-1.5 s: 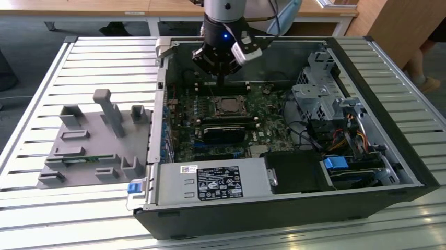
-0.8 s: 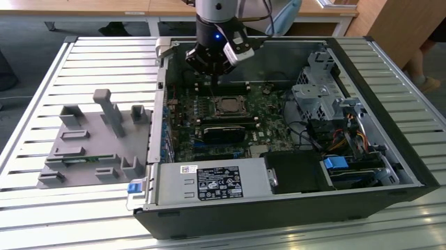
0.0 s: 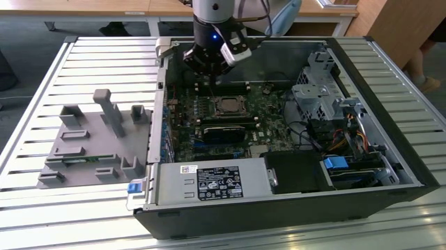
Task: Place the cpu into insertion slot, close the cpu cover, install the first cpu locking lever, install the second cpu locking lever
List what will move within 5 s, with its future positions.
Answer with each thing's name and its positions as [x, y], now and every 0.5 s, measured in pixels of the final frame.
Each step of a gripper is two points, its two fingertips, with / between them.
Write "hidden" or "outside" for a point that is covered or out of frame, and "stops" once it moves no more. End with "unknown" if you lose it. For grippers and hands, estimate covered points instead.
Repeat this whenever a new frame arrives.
gripper: [215, 99]/[214, 99] [214, 100]/[213, 100] [211, 100]/[210, 100] [208, 100]/[208, 100] [206, 100]/[206, 100] [205, 99]/[205, 99] [205, 98]/[204, 98] [205, 97]/[204, 97] [205, 97]/[205, 97] [208, 96]/[207, 96] [212, 96]/[211, 96]

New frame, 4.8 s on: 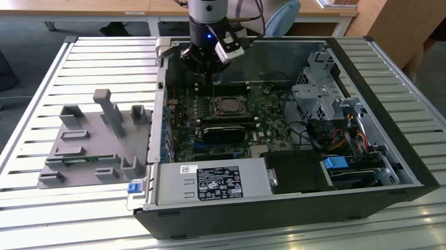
first metal CPU locking lever: [214, 90] [218, 91] [222, 91] [226, 92] stops
gripper: [210, 96]/[209, 96] [216, 96]/[215, 96] [221, 96]/[221, 96] [223, 96]/[222, 96] [222, 94]/[222, 94] [223, 96]/[223, 96] [226, 96]/[225, 96] [227, 97]/[226, 97] [229, 98]/[228, 98] stops

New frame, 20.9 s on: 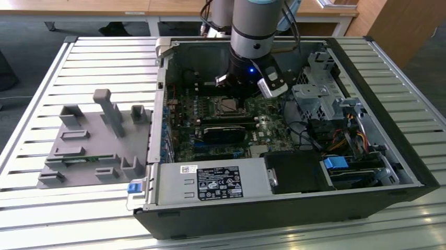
gripper: [244, 117]/[243, 117] [244, 119]/[243, 119] [241, 120]/[240, 120] [239, 121]/[238, 121] [238, 121]/[238, 121] [238, 121]/[238, 121] [237, 122]/[237, 122] [236, 124]/[235, 124] [235, 124]/[234, 124] [232, 124]/[231, 125] [229, 126]/[228, 126]

